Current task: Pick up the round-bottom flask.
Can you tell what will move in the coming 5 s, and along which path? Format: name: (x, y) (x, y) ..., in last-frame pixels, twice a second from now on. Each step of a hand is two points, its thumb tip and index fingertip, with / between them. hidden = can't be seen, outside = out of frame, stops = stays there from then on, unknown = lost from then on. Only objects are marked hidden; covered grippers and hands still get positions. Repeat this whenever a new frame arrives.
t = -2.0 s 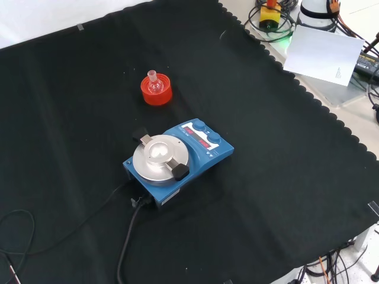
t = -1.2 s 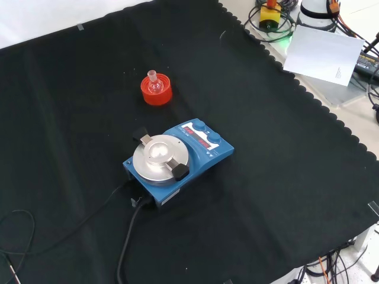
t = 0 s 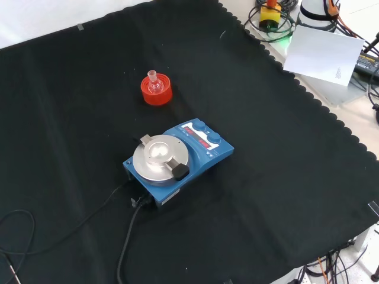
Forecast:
white five-fingered robot hand: outside (164, 21)/(134, 12) (163, 43)/(135, 34) (163, 51)/(136, 43) (165, 64)/(138, 57) (167, 73)/(140, 66) (167, 77)/(142, 72) (165, 77)/(141, 71) (163, 77)/(140, 71) (161, 78)/(140, 72) (160, 78)/(143, 73)

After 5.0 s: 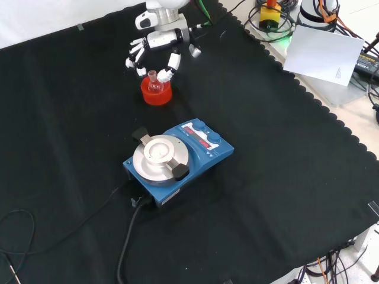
white five-fingered robot hand: (160, 78)/(143, 73) (160, 78)/(144, 73) (160, 79)/(146, 74) (160, 79)/(149, 76) (159, 77)/(149, 74) (162, 75)/(145, 70) (165, 73)/(141, 66) (167, 72)/(143, 65) (168, 75)/(146, 69) (167, 74)/(147, 69) (165, 74)/(150, 71)

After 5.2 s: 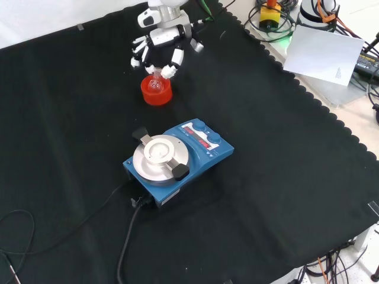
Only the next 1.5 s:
clear glass round-bottom flask: (156, 82) (156, 82) (156, 77) (155, 72)
white five-fingered robot hand: (164, 74)/(152, 71) (164, 76)/(151, 72) (163, 71)/(150, 68) (162, 66)/(148, 63)

